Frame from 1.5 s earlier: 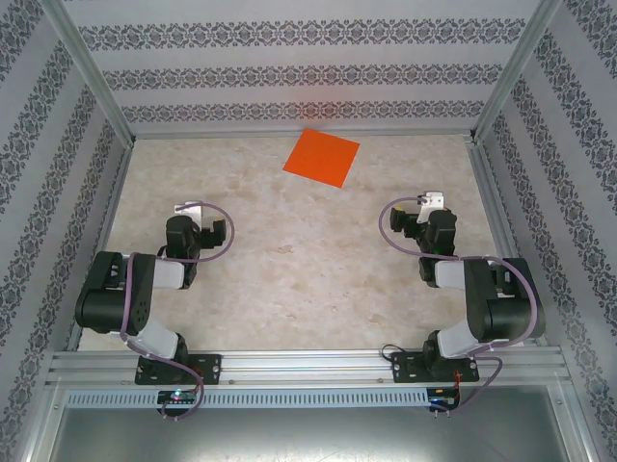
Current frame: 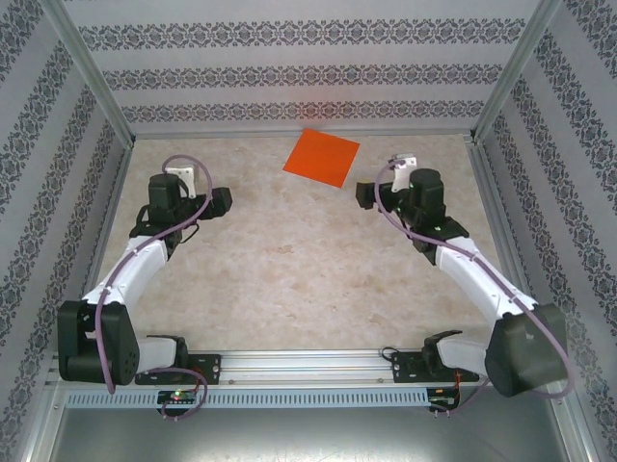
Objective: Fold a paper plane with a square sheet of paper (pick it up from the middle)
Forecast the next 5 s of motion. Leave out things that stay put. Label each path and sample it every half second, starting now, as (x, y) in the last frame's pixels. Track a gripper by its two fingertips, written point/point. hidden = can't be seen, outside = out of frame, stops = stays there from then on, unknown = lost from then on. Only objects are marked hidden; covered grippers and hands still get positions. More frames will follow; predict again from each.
orange sheet of paper: (321, 157) (321, 157) (321, 157) (321, 157) (321, 157) (321, 157) (322, 160) (323, 163) (323, 166) (324, 175) (322, 204)
robot's left gripper: (195, 196)/(226, 193) (225, 205)/(250, 197) (234, 210)/(259, 201) (232, 218)/(257, 209) (229, 221)/(255, 214) (228, 227)/(254, 219) (226, 229)/(253, 223) (225, 230)/(252, 223) stops
robot's right gripper: (362, 183)/(395, 179) (337, 168)/(369, 172) (317, 156)/(347, 161) (313, 168)/(341, 172) (322, 174)/(345, 178) (330, 182)/(346, 184) (334, 190)/(347, 191) (327, 174)/(340, 177) (324, 178)/(336, 182) (326, 192)/(339, 193) (324, 228)/(338, 225)

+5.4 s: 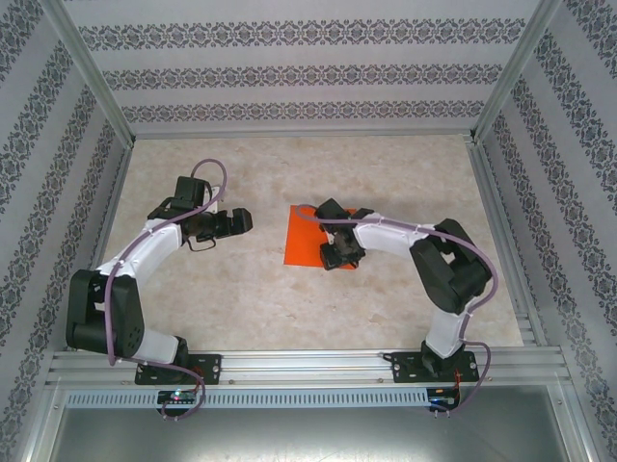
orange sheet of paper: (322, 237) (327, 244) (327, 244) (327, 244) (326, 243) (324, 241) (312, 233) (288, 218) (289, 231) (295, 242) (302, 247)
robot's left gripper: (221, 230)/(249, 224) (220, 239)/(249, 232) (223, 238)/(251, 231) (225, 238)/(252, 230) (226, 238)/(253, 231) (226, 238)/(253, 231) (226, 238)/(253, 231) (220, 231)/(248, 224) (232, 229)/(256, 221) (267, 240)/(282, 234) (289, 243)/(298, 241)
robot's right gripper: (330, 263)/(343, 259) (323, 256)/(347, 255) (311, 241)/(337, 244) (316, 240)/(341, 243) (317, 240)/(338, 243) (319, 239)/(334, 240) (319, 236)/(324, 237) (293, 214)/(297, 215) (291, 228)/(294, 230) (304, 240)/(308, 242) (310, 247)/(316, 249)

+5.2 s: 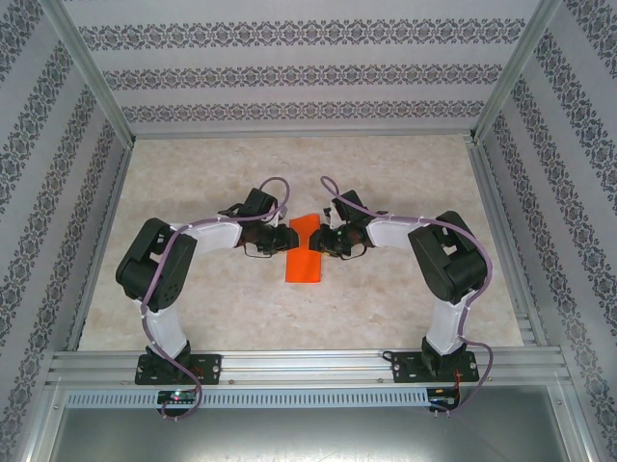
robot's left gripper: (291, 248)/(298, 246) (293, 251)/(300, 250) (293, 251)/(300, 249) (295, 250)/(302, 249) (296, 248)/(304, 246) (288, 232)/(298, 231) (279, 228)/(289, 227) (281, 231)/(291, 229) (281, 234)/(291, 232) (284, 236)/(294, 234) (288, 241)/(297, 240)

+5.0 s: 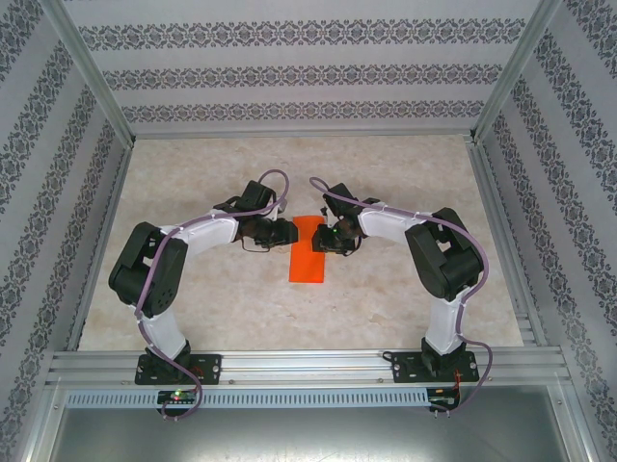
robot's left gripper: (288, 242)/(297, 240) (290, 243)/(298, 241) (296, 247)/(302, 246) (296, 247)/(302, 245) (296, 246)/(302, 245) (295, 245)/(302, 244) (292, 243)/(299, 241) (291, 242)/(298, 241) (296, 245)/(302, 244) (299, 252)/(302, 251) (300, 250)/(303, 250)

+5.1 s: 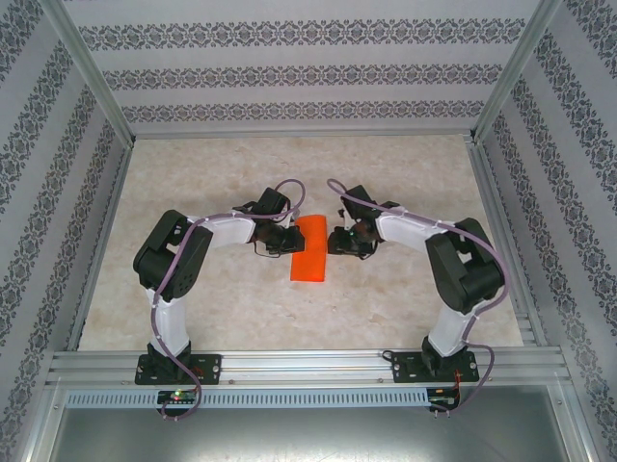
robot's right gripper: (332, 252)/(344, 253) (315, 245)/(317, 246) (320, 251)/(322, 251) (322, 244)/(323, 245) (319, 241)/(321, 242) (332, 236)/(334, 237) (317, 229)/(318, 229) (328, 222)/(329, 223) (327, 222)/(329, 223) (316, 251)/(318, 251) (318, 258)/(319, 258)

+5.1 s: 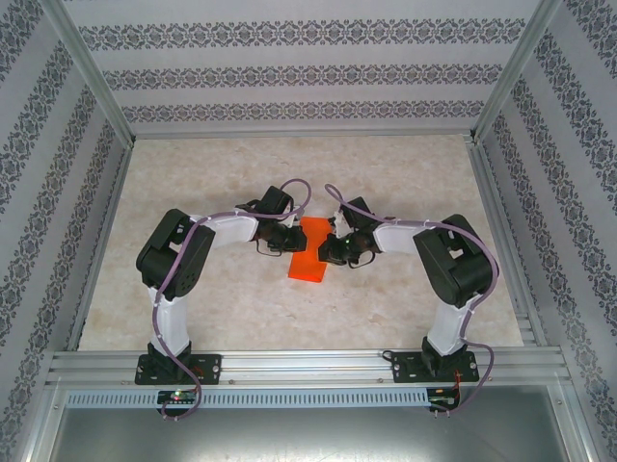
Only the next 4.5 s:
robot's right gripper: (319, 260)/(320, 260) (318, 273)/(319, 273) (314, 265)/(315, 265) (310, 277)/(311, 277) (314, 287)/(316, 287) (325, 270)/(327, 271) (325, 249)/(332, 254) (326, 244)/(333, 248) (324, 238)/(332, 243) (318, 236)/(325, 240)

